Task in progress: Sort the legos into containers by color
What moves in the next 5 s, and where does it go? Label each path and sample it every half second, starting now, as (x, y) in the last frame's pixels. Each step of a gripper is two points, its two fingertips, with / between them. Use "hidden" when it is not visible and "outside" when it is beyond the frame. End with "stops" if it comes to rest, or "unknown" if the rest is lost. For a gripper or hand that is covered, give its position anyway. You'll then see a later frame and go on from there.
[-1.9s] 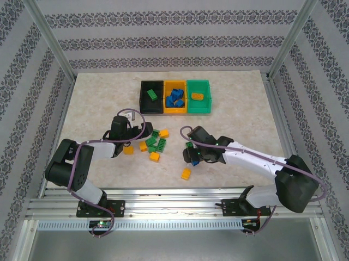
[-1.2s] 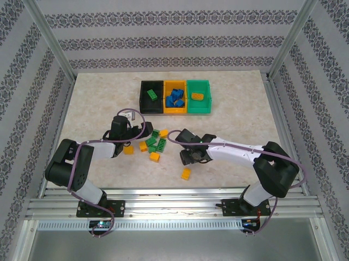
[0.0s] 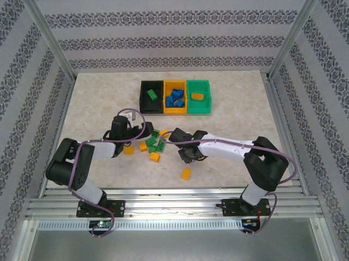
robot's right gripper: (189, 156)/(194, 154) (182, 112)/(188, 112) (168, 88)/(174, 88) (168, 97)/(178, 95) (185, 130)/(197, 127) (196, 142)/(207, 141) (195, 145)/(202, 143) (191, 139)/(198, 138) (193, 116)/(199, 116) (195, 96)/(205, 98) (184, 123)/(195, 122)

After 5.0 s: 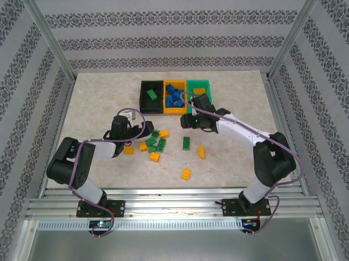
long green lego brick: (187, 143) hidden hidden (178, 133) (177, 129) hidden (156, 100) (151, 103) stops
robot's left gripper: (138, 128)/(151, 124) (132, 129)/(144, 123) (131, 128)/(143, 122) (131, 128)/(142, 122) (131, 128)/(142, 122) (132, 129)/(143, 122) (135, 129)/(146, 124) (140, 128)/(153, 125) (148, 127)/(159, 127) (145, 132)/(156, 133) (147, 134)/(158, 135)
robot's right gripper: (184, 122)/(195, 121) (178, 145)/(188, 144) (179, 144)/(190, 143) (172, 133)/(183, 133) (175, 131)/(180, 130) (153, 101)/(159, 101) (150, 89)/(159, 89) (154, 100)/(164, 99) (179, 114)/(190, 112) (193, 125)/(204, 124) (202, 128)/(213, 128)

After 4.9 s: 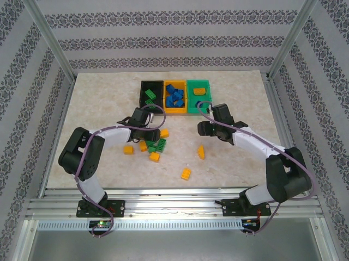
long green lego brick: (161, 145) (161, 145) (161, 145) (161, 145) (161, 145) (161, 145) (161, 145) (160, 139) hidden (158, 95) (158, 95)
robot's left gripper: (146, 133)/(157, 135) (154, 130)/(163, 132) (154, 130)/(160, 131) (146, 94)/(156, 95) (145, 112)/(157, 113) (157, 136)/(166, 140) (160, 143)/(167, 146) (160, 137)/(165, 139) (149, 100)/(154, 101) (152, 86)/(160, 85) (146, 105)/(157, 104)
robot's right gripper: (201, 128)/(212, 127) (203, 127)/(214, 127) (202, 128)/(212, 127) (201, 129)/(211, 129) (201, 130)/(211, 130) (199, 132)/(209, 132) (199, 131)/(210, 131) (200, 131)/(210, 131) (198, 132)/(209, 131) (196, 134)/(207, 133) (195, 135)/(205, 133)

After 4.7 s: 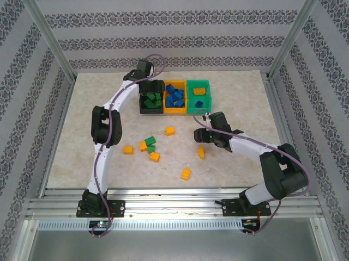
green lego brick: (151, 141) (151, 141) (151, 141) (149, 143) (149, 137) (151, 108) (153, 99) stops
robot's left gripper: (151, 89)/(161, 88) (146, 115)/(156, 115) (149, 134)/(159, 137) (149, 138)/(155, 141) (151, 132)/(156, 135) (151, 103)/(156, 105) (141, 84)/(150, 87) (140, 105)/(151, 107) (148, 138)/(159, 141) (147, 145)/(157, 149) (149, 146)/(157, 149)
robot's right gripper: (196, 134)/(207, 133) (193, 135)/(204, 134) (191, 136)/(202, 134) (191, 136)/(202, 134) (191, 136)/(201, 134) stops

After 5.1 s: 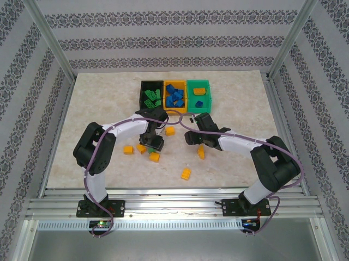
small green lego brick: (152, 149) (151, 131) (150, 114) (148, 102) (147, 98) stops
robot's left gripper: (149, 146)/(157, 149) (151, 148)/(156, 150) (149, 114)/(154, 115) (144, 85)/(153, 87) (141, 103)/(152, 104) (142, 118)/(152, 119) (139, 124)/(148, 124) (140, 124)/(150, 124) (141, 124)/(150, 124) stops
robot's right gripper: (188, 137)/(198, 134) (188, 136)/(199, 134) (188, 136)/(199, 133) (189, 135)/(200, 132) (189, 135)/(200, 132) (189, 134)/(199, 132) (193, 139)/(204, 138) (195, 153)/(204, 153) (198, 137)/(201, 137) (201, 99)/(204, 99) (193, 86)/(200, 88)

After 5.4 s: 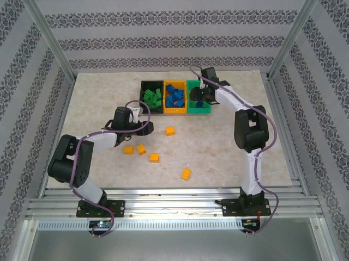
small blue lego brick: (199, 104) (201, 104) (201, 104) (201, 104) hidden (196, 98) (177, 95) hidden (178, 97) stops
square yellow lego brick: (170, 130) (170, 130) (170, 130) (170, 130) (170, 130) (170, 130) (170, 130) (170, 130) (170, 130) (179, 124) (200, 98)
robot's right gripper: (194, 96)/(202, 97) (196, 99)/(205, 99) (196, 102)/(205, 101) (197, 104)/(204, 104) (197, 106)/(200, 106) (197, 92)/(200, 92) (174, 91)/(183, 90) (171, 114)/(180, 112) (164, 130)/(173, 128) (175, 121)/(181, 120) (194, 95)/(204, 95)

